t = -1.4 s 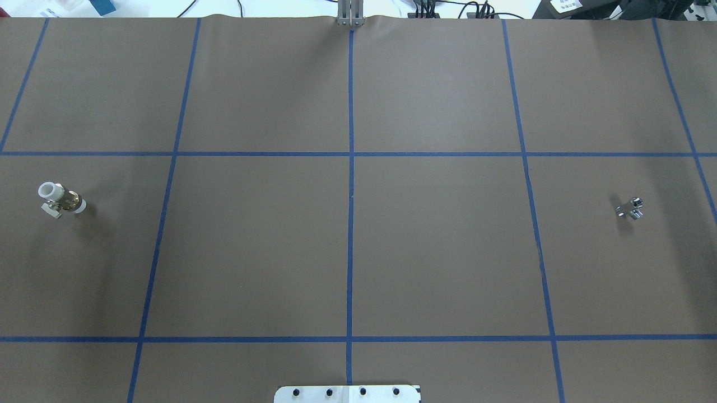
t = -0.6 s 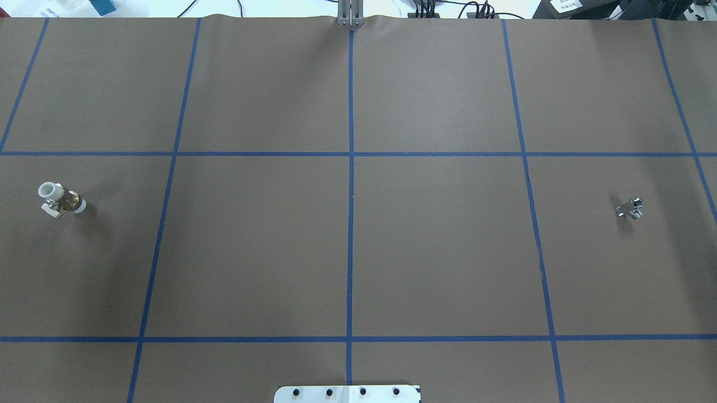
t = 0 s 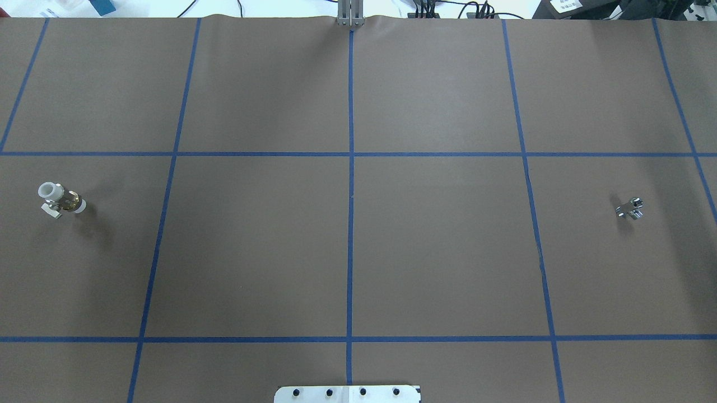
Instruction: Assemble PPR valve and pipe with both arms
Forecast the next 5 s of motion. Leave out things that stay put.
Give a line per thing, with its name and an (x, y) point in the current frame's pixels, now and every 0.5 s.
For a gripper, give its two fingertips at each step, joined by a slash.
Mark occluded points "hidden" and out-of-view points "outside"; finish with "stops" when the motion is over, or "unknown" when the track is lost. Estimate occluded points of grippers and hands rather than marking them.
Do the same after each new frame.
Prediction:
white and brass PPR valve: (63, 200) (63, 200) (63, 200) (63, 200) (63, 200) (63, 200) (74, 195) (109, 171) (195, 143) hidden hidden
robot's left gripper: outside outside/(43, 140) (29, 165)/(72, 169) (33, 181)/(76, 185) (39, 190)/(79, 194) (40, 202)/(68, 205) (51, 202)/(69, 203) (85, 174)/(105, 175) (182, 147)/(203, 147) (283, 132)/(302, 134) (334, 150)/(352, 152)

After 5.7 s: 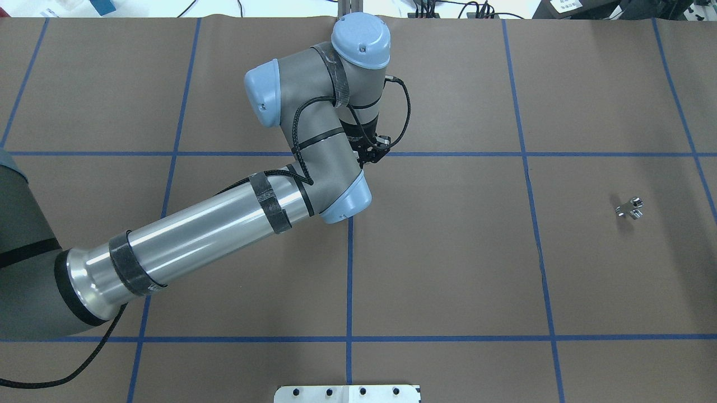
robot's left gripper: (342, 165)/(359, 168) (341, 171)/(358, 173) (342, 174)/(358, 177) (341, 177)/(358, 179) (340, 180)/(357, 182) (331, 181)/(368, 186) (330, 180)/(371, 185) (332, 175)/(373, 179) (322, 137)/(368, 139) (235, 108)/(282, 112) (188, 107)/(236, 113)
robot's right gripper: outside outside outside outside outside outside outside outside outside outside (674, 171)/(714, 161)

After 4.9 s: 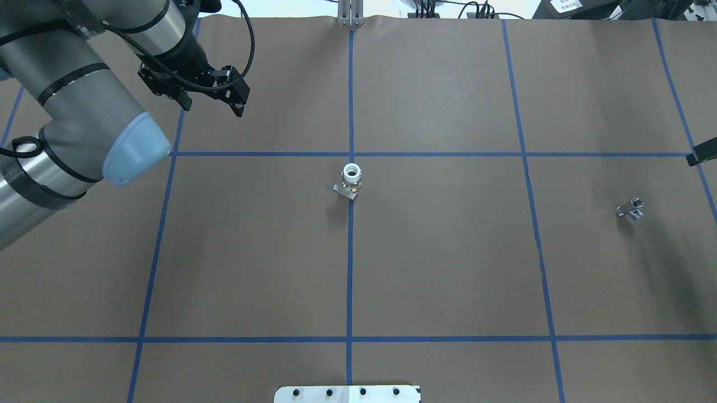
chrome pipe fitting: (631, 208) (631, 208) (631, 208) (631, 208) (631, 208) (631, 208) (631, 208) (631, 208) (631, 208) (632, 208) (629, 178)
robot's right gripper: (690, 162)/outside (644, 196)/(679, 181) (633, 208)/(664, 188) (624, 213)/(653, 193) (624, 216)/(652, 194) (621, 214)/(646, 195) (620, 211)/(637, 197) (622, 210)/(636, 199) (623, 210)/(636, 200) (627, 210)/(636, 203) (630, 184)/(640, 179)

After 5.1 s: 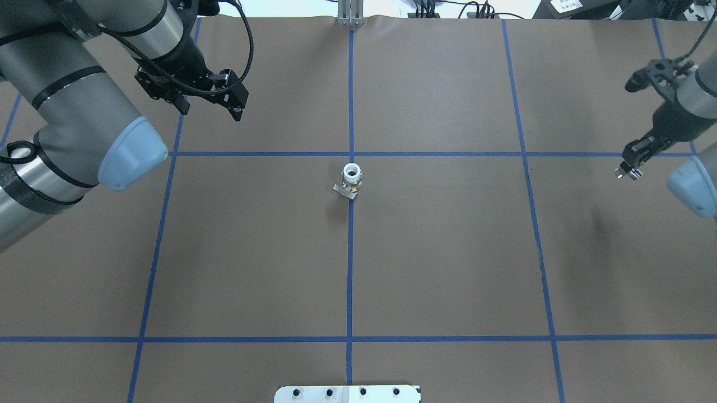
chrome pipe fitting: (629, 169) (555, 117) (429, 104) hidden hidden hidden hidden hidden hidden hidden hidden
robot's left gripper: (190, 111)/(238, 117) (175, 113)/(223, 120) (118, 115)/(164, 127) (98, 118)/(144, 131) stops
robot's right gripper: (622, 167)/(633, 162) (543, 108)/(558, 107) (413, 103)/(428, 105) (352, 119)/(366, 121) (341, 140)/(355, 142) (344, 147)/(359, 149) (343, 153)/(357, 154) (344, 154)/(358, 156) stops

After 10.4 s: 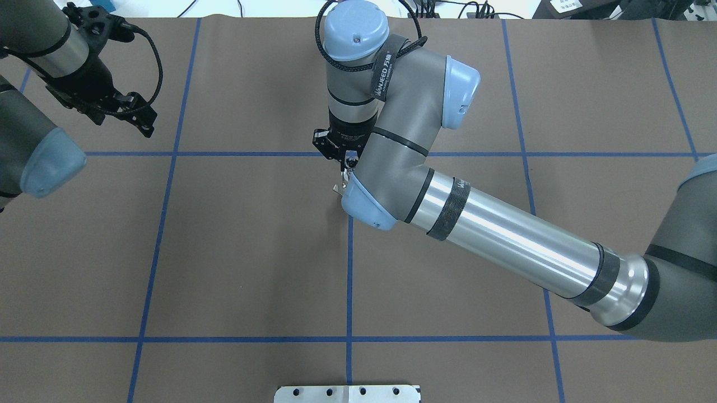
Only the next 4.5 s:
robot's left gripper: (104, 121)/(149, 133) (105, 122)/(149, 133) (105, 121)/(150, 133) (105, 121)/(150, 133) (105, 121)/(150, 133) (105, 121)/(150, 133) (93, 110)/(139, 122) outside/(25, 96) outside outside
robot's right gripper: (345, 168)/(358, 169) (342, 166)/(356, 168) (342, 165)/(356, 166) (341, 166)/(356, 167) (336, 165)/(362, 167) (331, 156)/(364, 159) (384, 121)/(434, 125) (580, 109)/(629, 99) outside outside

